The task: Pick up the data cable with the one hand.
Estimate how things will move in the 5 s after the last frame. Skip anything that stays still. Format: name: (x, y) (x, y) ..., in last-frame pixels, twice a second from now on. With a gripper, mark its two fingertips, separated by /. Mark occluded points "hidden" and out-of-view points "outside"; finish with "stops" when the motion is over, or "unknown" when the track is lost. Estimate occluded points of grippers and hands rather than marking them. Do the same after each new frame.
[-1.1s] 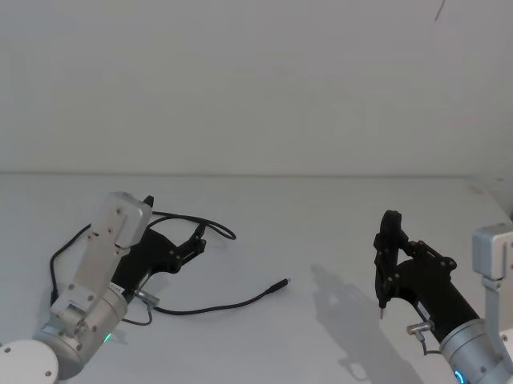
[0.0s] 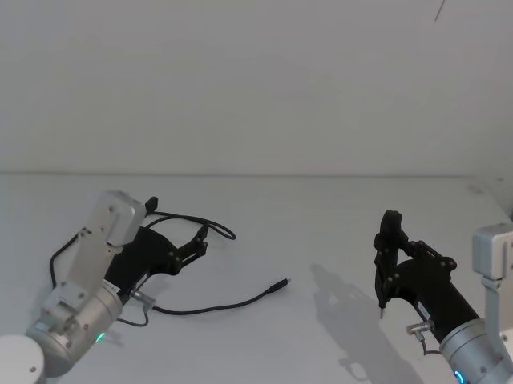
robot's left gripper: (158, 196)/(207, 225) (164, 213)/(207, 246) (143, 233)/(179, 265) (146, 241)/(176, 275) (173, 255)/(194, 295) (190, 269)/(204, 313) (199, 271)/(212, 317) (206, 271)/(220, 312) (217, 281)/(226, 302) (226, 312)/(227, 316) (224, 315)/(225, 319)

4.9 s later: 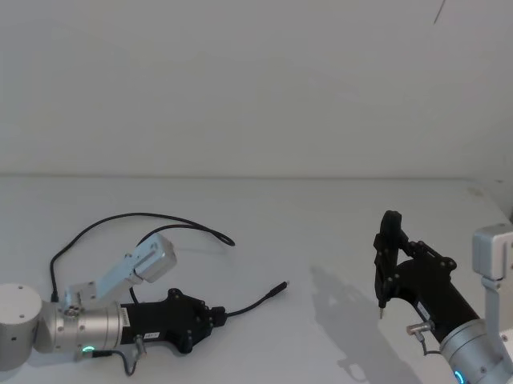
black data cable: (159, 262) (159, 246) (157, 235) (156, 239) (154, 246) (153, 252) stops
black voltage tester pen: (387, 258) (387, 258) (387, 258) (382, 244) (375, 228) (368, 211) (352, 191) (332, 179) (318, 174) (310, 174) (305, 175)
robot's left gripper: (225, 317)/(226, 320) (223, 280)/(225, 283) (219, 254)/(221, 257) (217, 264)/(218, 267) (213, 274)/(215, 278) (213, 278)/(214, 282) stops
robot's right gripper: (381, 234)/(396, 230) (381, 234)/(396, 230) (381, 234)/(396, 230) (381, 234)/(396, 230) (381, 220)/(397, 217) (368, 185)/(384, 183) (353, 161)/(368, 160) (332, 151)/(347, 151) (319, 149)/(334, 148) (307, 150)/(322, 149) (303, 151)/(317, 150)

